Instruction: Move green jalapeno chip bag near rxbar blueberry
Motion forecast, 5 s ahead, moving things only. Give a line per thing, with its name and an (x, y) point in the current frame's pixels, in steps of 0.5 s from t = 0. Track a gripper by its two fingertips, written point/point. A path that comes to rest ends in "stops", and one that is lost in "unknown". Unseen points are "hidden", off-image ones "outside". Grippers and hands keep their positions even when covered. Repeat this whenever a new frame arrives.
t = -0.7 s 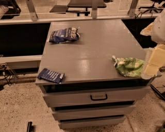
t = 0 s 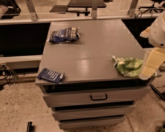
green jalapeno chip bag: (133, 67) (133, 67) (133, 67) (133, 68) (133, 68) (132, 69) (130, 70) (129, 66) (125, 59) (108, 55) (89, 54)
robot gripper with yellow fingers: (143, 77)/(141, 35) (143, 81)/(142, 42) (143, 85)/(142, 49) (141, 82)/(141, 54) (138, 75)/(139, 64) (139, 72)/(139, 65) (139, 70)/(139, 65) (138, 66)/(137, 61) (135, 58)/(135, 54) (117, 54)/(117, 49) (98, 53)/(98, 48)

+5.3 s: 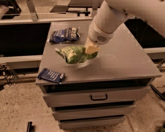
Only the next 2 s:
green jalapeno chip bag: (77, 55) (73, 58) (73, 58) (77, 64) (77, 65)
robot gripper with yellow fingers: (86, 53)/(86, 48) (82, 56)/(81, 51) (82, 56)/(81, 51) (84, 63)/(83, 44) (90, 69)/(88, 32)

